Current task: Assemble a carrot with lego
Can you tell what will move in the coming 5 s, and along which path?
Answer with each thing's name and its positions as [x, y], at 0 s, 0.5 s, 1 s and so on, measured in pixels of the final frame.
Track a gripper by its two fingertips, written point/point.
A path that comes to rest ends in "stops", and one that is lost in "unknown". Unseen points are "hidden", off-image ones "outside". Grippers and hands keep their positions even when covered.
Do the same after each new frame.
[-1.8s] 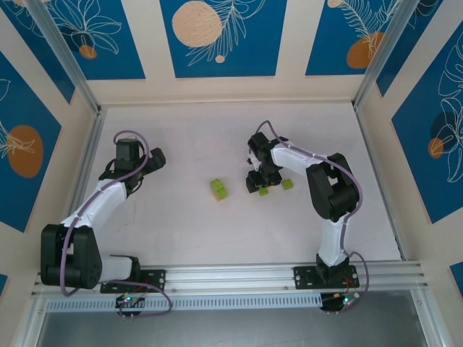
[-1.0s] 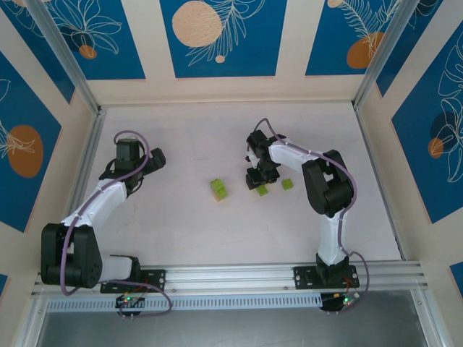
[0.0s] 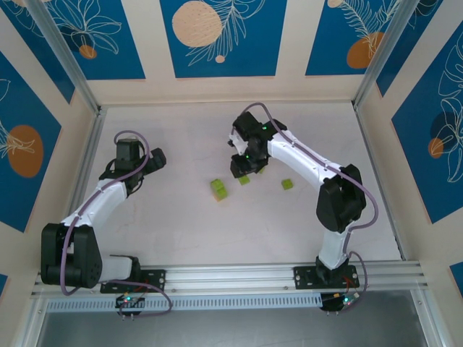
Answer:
green lego brick: [244, 179] [226, 184] [224, 185] [222, 186] stops
robot's right gripper: [238, 175]/[245, 172] [220, 180]/[227, 177] [216, 179]/[223, 176] [214, 182]/[221, 179] stops

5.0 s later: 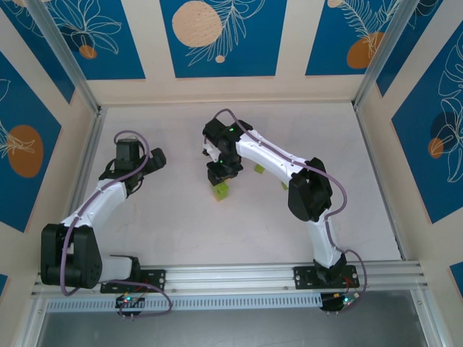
green and orange lego stack: [218, 190] [218, 190] [218, 190] [218, 191] [218, 192] [218, 192] [221, 194] [222, 209] [224, 225] stops
green lego brick: [222, 189] [221, 187] [220, 187] [220, 188] [221, 190] [221, 190] [226, 191] [227, 206] [229, 220] stops
robot's right gripper: [216, 184]/[223, 181] [214, 181]/[221, 179] [214, 183]/[220, 181] [214, 184]/[220, 181] [215, 186]/[221, 182] [215, 186]/[221, 182] [217, 190]/[222, 184] [224, 225]/[226, 217] [221, 223]/[222, 216] [222, 224]/[223, 216] [221, 225]/[222, 212]

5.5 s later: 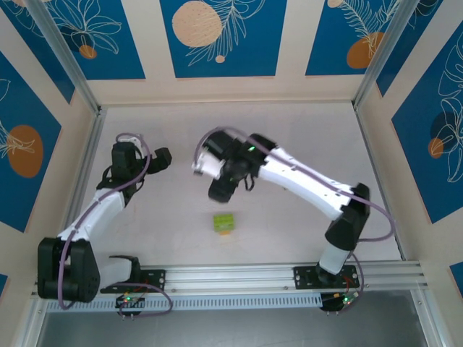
robot's left gripper: [145, 160]/[166, 153] [190, 190]/[204, 210] [211, 205]/[222, 228] [215, 202]/[225, 225] [221, 209]/[227, 227] [224, 214]/[227, 227] stops
robot's right gripper: [217, 194]/[224, 175] [275, 176]/[292, 173] [278, 172]/[295, 172] [277, 177]/[294, 177] [278, 178]/[293, 178] [278, 180]/[293, 179] [280, 185]/[294, 183] [282, 185]/[295, 184] [282, 183]/[293, 183] stops

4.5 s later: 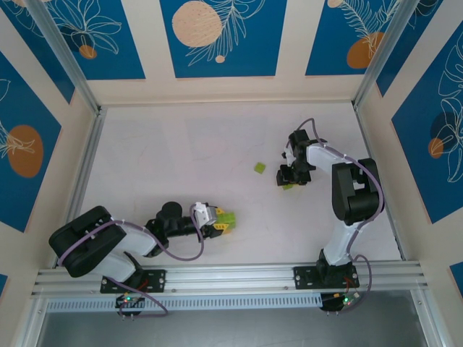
green lego brick: [287, 184] [287, 184] [266, 188] [245, 213] [236, 215] stops
robot's right gripper: [282, 184]/[292, 184] [283, 185]/[291, 185] [264, 189]/[271, 188] [243, 213]/[250, 212] [233, 216]/[241, 215] [231, 216]/[239, 215] [232, 218]/[239, 216] [232, 217]/[239, 216] [233, 217]/[240, 216] [231, 218]/[242, 215] [231, 212]/[250, 207]

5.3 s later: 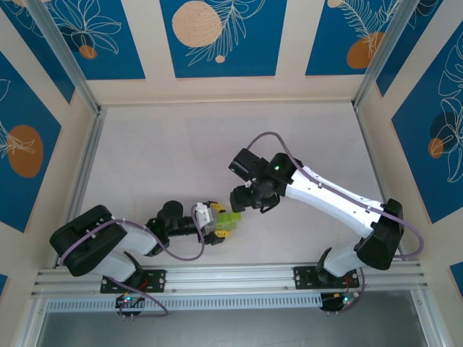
green lego brick: [231, 219] [230, 218] [230, 218] [229, 213] [229, 213] [228, 212] [226, 212] stops
green lego brick: [236, 217] [236, 216] [236, 215] [231, 205] [230, 205] [226, 205] [222, 206] [219, 208] stops
robot's left gripper: [225, 211]/[230, 231] [222, 203]/[229, 228] [224, 203]/[230, 229] [225, 204]/[230, 229] [225, 205]/[230, 230] [225, 205]/[231, 230] [223, 204]/[230, 228] [224, 199]/[230, 223] [227, 199]/[231, 219] [228, 204]/[230, 219] [228, 205]/[230, 218]
robot's right gripper: [239, 206]/[258, 202] [245, 227]/[264, 222] [244, 223]/[262, 220] [245, 214]/[262, 210] [244, 203]/[261, 199] [237, 196]/[253, 192] [226, 198]/[242, 192] [239, 181]/[256, 177] [259, 168]/[275, 169] [254, 162]/[268, 164] [254, 165]/[265, 166]

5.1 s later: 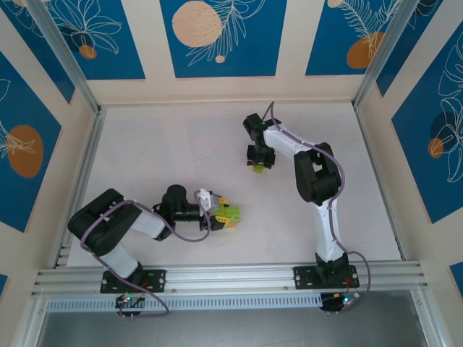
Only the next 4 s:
green lego brick: [258, 168] [257, 171] [249, 188] [244, 203] [245, 207] [242, 207] stops
robot's right gripper: [255, 165]/[264, 166] [257, 168]/[264, 169] [242, 184]/[248, 184] [242, 200]/[249, 199] [241, 203]/[248, 203] [237, 204]/[243, 203] stops

